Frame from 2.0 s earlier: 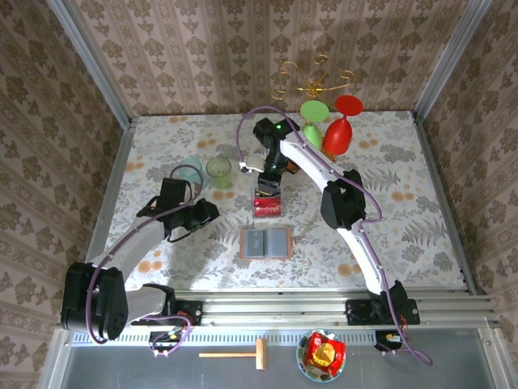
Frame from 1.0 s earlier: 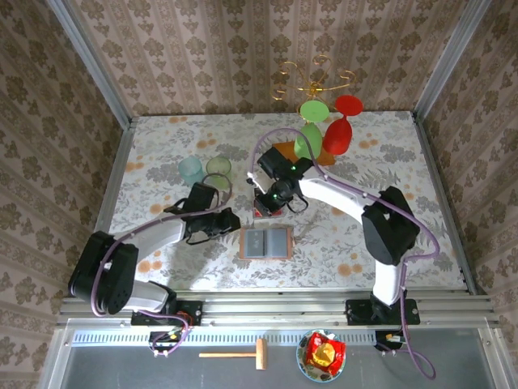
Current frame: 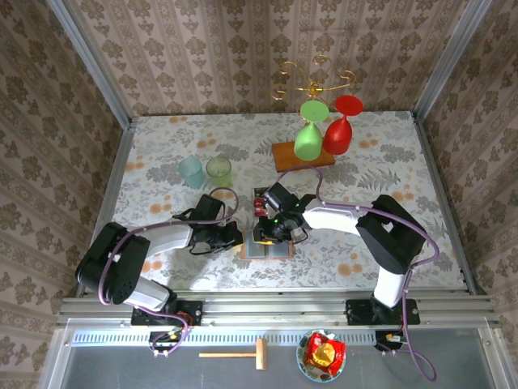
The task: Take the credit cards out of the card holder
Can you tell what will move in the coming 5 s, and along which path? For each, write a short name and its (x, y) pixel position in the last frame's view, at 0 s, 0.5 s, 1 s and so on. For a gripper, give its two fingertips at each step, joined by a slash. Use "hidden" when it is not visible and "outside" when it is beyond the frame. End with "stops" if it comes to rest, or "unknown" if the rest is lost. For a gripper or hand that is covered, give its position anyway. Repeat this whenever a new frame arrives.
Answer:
robot's left gripper: (243, 242)/(243, 242) (242, 243)/(242, 243) (237, 243)/(237, 243) (240, 238)/(241, 237) (241, 237)/(242, 236) (243, 241)/(244, 240) (243, 240)/(243, 240) (241, 241)/(241, 241) (246, 237)/(251, 234) (253, 241)/(257, 239) (263, 233)/(269, 230)
robot's right gripper: (256, 240)/(261, 241) (259, 244)/(265, 245) (265, 246)/(270, 247) (266, 247)/(268, 247) (267, 247)/(267, 247) (262, 242)/(266, 243) (259, 246)/(263, 247) (264, 245)/(267, 246) (265, 244)/(268, 245) (264, 243)/(266, 244) (271, 233)/(275, 235)

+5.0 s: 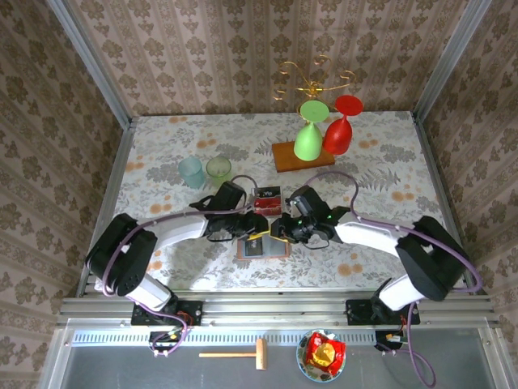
robot's left gripper: (262, 233)/(268, 230) (276, 235)/(285, 232) (265, 223)/(274, 221) (244, 224)/(253, 222) (234, 225)/(242, 222) (239, 232)/(242, 230) (244, 239)/(247, 237) (242, 242)/(245, 240) (243, 242)/(245, 241) (241, 240)/(244, 239) (248, 238)/(250, 237)
robot's right gripper: (271, 234)/(275, 235) (286, 223)/(290, 225) (291, 217)/(296, 218) (279, 217)/(283, 217) (264, 220)/(268, 220) (258, 232)/(262, 233) (255, 235)/(261, 236) (256, 240)/(261, 242) (257, 241)/(262, 243) (260, 238)/(266, 240) (264, 235)/(269, 236)

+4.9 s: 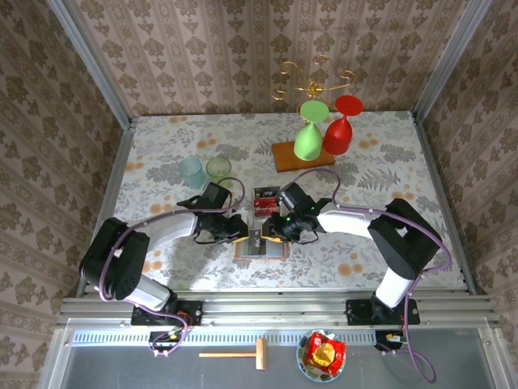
black credit card: (257, 242) (257, 242) (256, 242) (255, 242) (255, 242) (256, 243) (259, 244) (265, 229) (269, 213) (271, 198) (270, 194)
robot's left gripper: (245, 237)/(248, 236) (248, 241)/(249, 241) (247, 242)/(248, 241) (247, 241)/(247, 241) (247, 241)/(247, 241) (249, 241)/(249, 240) (244, 242)/(244, 242) (234, 241)/(240, 238) (233, 246)/(240, 243) (221, 231)/(228, 227) (216, 223)/(223, 218)
robot's right gripper: (263, 235)/(269, 237) (262, 236)/(267, 238) (262, 239)/(267, 241) (261, 239)/(264, 241) (261, 240)/(264, 241) (261, 241)/(263, 243) (264, 241)/(264, 242) (272, 234)/(272, 234) (275, 204)/(275, 204) (274, 195)/(274, 195) (269, 183)/(269, 183)

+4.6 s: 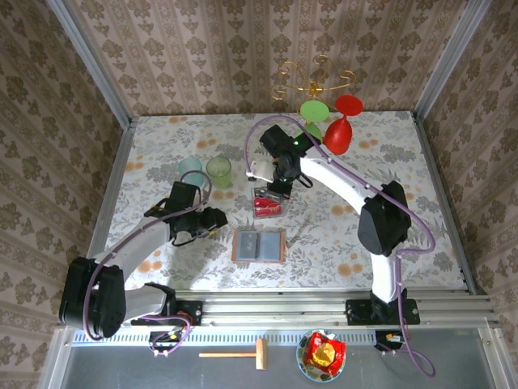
robot's left gripper: (219, 227)/(226, 223) (216, 223)/(223, 219) (219, 224)/(225, 220) (228, 228)/(234, 225) (236, 245)/(242, 242) (235, 241)/(238, 240) (237, 248)/(237, 248) (237, 248)/(238, 248) (237, 248)/(237, 248) (236, 241)/(236, 240) (244, 241)/(246, 240)
robot's right gripper: (273, 192)/(273, 192) (269, 182)/(269, 182) (271, 190)/(271, 186) (263, 179)/(264, 171) (266, 220)/(271, 217) (262, 233)/(266, 234) (253, 241)/(258, 242) (250, 246)/(256, 247) (254, 247)/(260, 248) stops

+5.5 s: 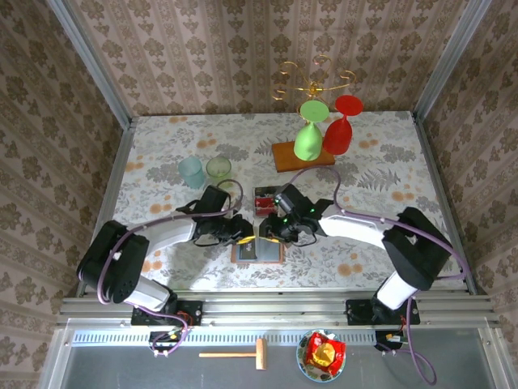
robot's left gripper: (251, 237)/(254, 235) (270, 242)/(274, 240) (250, 228)/(254, 226) (239, 245)/(243, 243) (238, 245)/(242, 244) (238, 246)/(241, 245) (237, 244)/(239, 243) (243, 246)/(243, 246) stops
robot's right gripper: (261, 235)/(268, 237) (277, 229)/(284, 231) (268, 236)/(274, 238) (254, 242)/(259, 244) (250, 243)/(256, 245) (253, 244)/(258, 246) stops

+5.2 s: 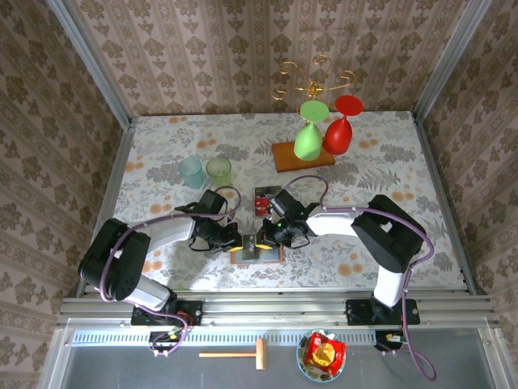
black credit card: (251, 247) (260, 237) (268, 228) (271, 209) (269, 195) stops
robot's left gripper: (241, 246)/(241, 246) (238, 246)/(238, 246) (229, 244)/(235, 242) (231, 250)/(237, 248) (232, 247)/(238, 244) (225, 242)/(231, 239) (224, 242)/(230, 238) (222, 237)/(229, 233) (199, 225)/(216, 217) (168, 218)/(194, 208) (144, 207)/(174, 200)
robot's right gripper: (258, 244)/(259, 244) (268, 239)/(268, 239) (277, 226)/(277, 226) (274, 205)/(274, 205) (273, 187)/(273, 187) (271, 184)/(271, 184) (270, 190)/(270, 187) (271, 186)/(272, 177) (288, 211)/(301, 184) (316, 204)/(341, 186) (344, 188)/(374, 184)

